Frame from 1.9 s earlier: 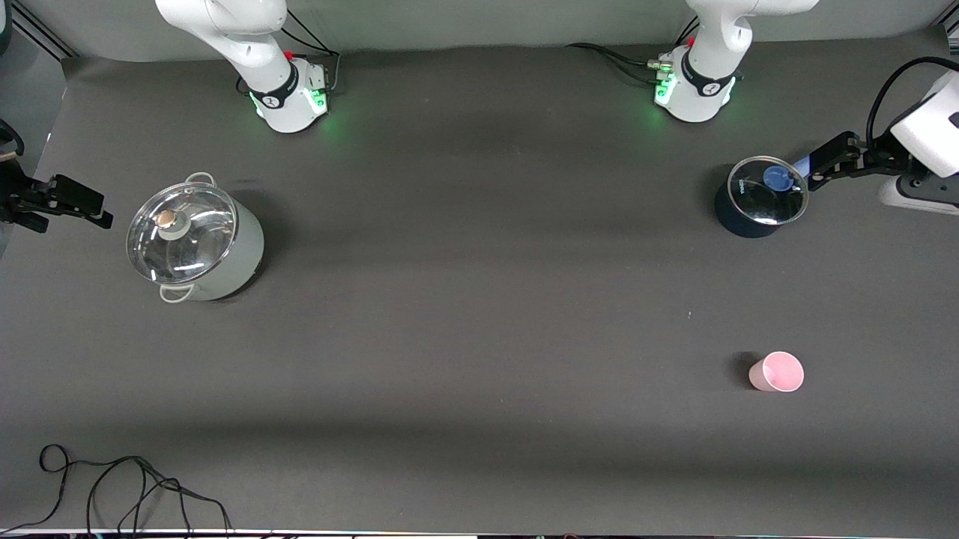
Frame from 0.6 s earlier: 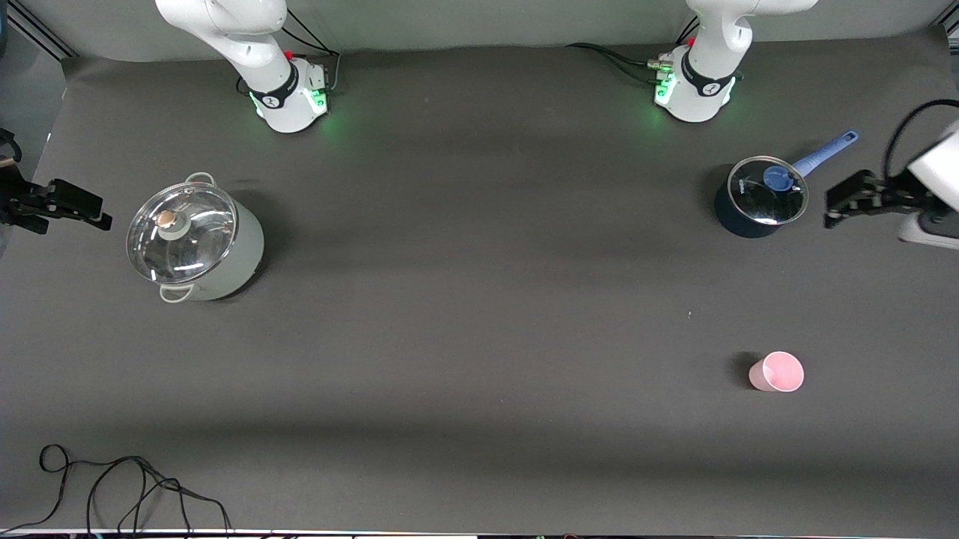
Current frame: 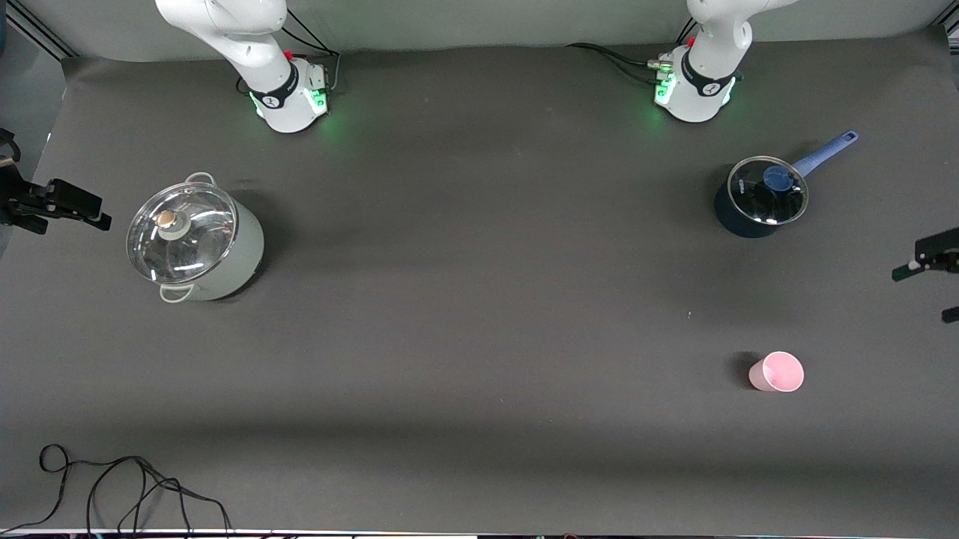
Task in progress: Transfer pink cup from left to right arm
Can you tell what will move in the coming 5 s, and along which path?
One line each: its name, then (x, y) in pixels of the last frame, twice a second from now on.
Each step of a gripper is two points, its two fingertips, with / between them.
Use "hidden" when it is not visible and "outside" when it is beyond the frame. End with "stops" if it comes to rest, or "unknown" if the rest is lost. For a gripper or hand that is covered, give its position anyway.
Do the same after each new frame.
pink cup: (776, 371) (776, 371) (776, 371) (776, 371) (776, 371) (776, 371) (768, 380) (678, 364) (579, 342) (479, 233) (445, 191)
robot's left gripper: (894, 279)/(941, 317) (854, 318)/(882, 362) (805, 336)/(831, 375) (781, 344)/(808, 380) (763, 353)/(790, 390) (754, 363)/(776, 394) (747, 371)/(765, 397) (685, 395)/(710, 420) (554, 334)/(578, 363) (447, 218)/(466, 252) (423, 175)/(442, 211)
robot's right gripper: (48, 228)/(106, 225) (48, 228)/(107, 225) (48, 228)/(107, 225) (48, 228)/(107, 225) (48, 228)/(107, 225) (46, 228)/(104, 225) (55, 228)/(113, 224) (46, 246)/(107, 241) (50, 247)/(110, 243) (123, 220)/(169, 238) (253, 165)/(290, 199)

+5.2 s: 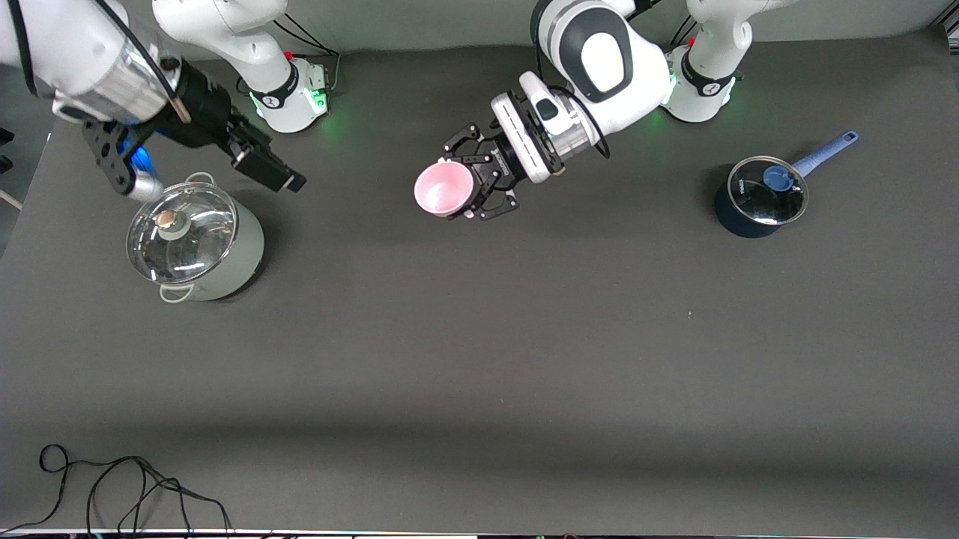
pink cup: (445, 189) (451, 196) (453, 198) (453, 198) (452, 198) (438, 201) (375, 204) (230, 197) (143, 229) (192, 283) (238, 300)
robot's left gripper: (427, 181)/(446, 217) (433, 190)/(453, 225) (434, 192)/(454, 227) (435, 193)/(454, 227) (434, 192)/(454, 227) (434, 191)/(455, 228) (447, 199)/(478, 247) (514, 277)/(552, 315) (558, 316)/(600, 349) (595, 345)/(636, 372) (607, 364)/(642, 382)
robot's right gripper: (269, 146)/(300, 185) (355, 125)/(388, 165) (408, 153)/(445, 190) (420, 164)/(456, 199) (436, 180)/(446, 190) (437, 184)/(441, 188) (377, 198)/(379, 199) (203, 185)/(205, 186) (116, 230)/(118, 230) (176, 287)/(178, 287) (223, 301)/(225, 301)

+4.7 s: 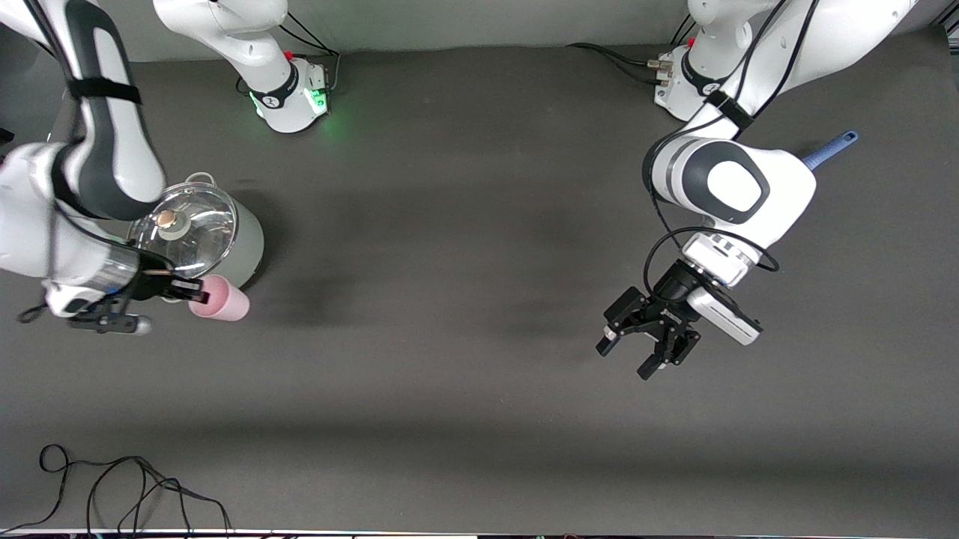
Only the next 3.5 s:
pink cup: (219, 298) (256, 302) (268, 305) stops
robot's left gripper: (602, 355)/(640, 377) (608, 367)/(638, 382) (650, 334)/(682, 346) (734, 282)/(780, 294) (806, 240)/(866, 252) (824, 218)/(890, 221) (808, 213)/(876, 217) (808, 218)/(877, 223)
robot's right gripper: (203, 299)/(205, 299) (243, 304)/(244, 304) (254, 307)/(257, 307) (223, 306)/(251, 307) (136, 261)/(182, 260) (63, 207)/(118, 205) (79, 217)/(133, 216) (76, 217)/(130, 216)

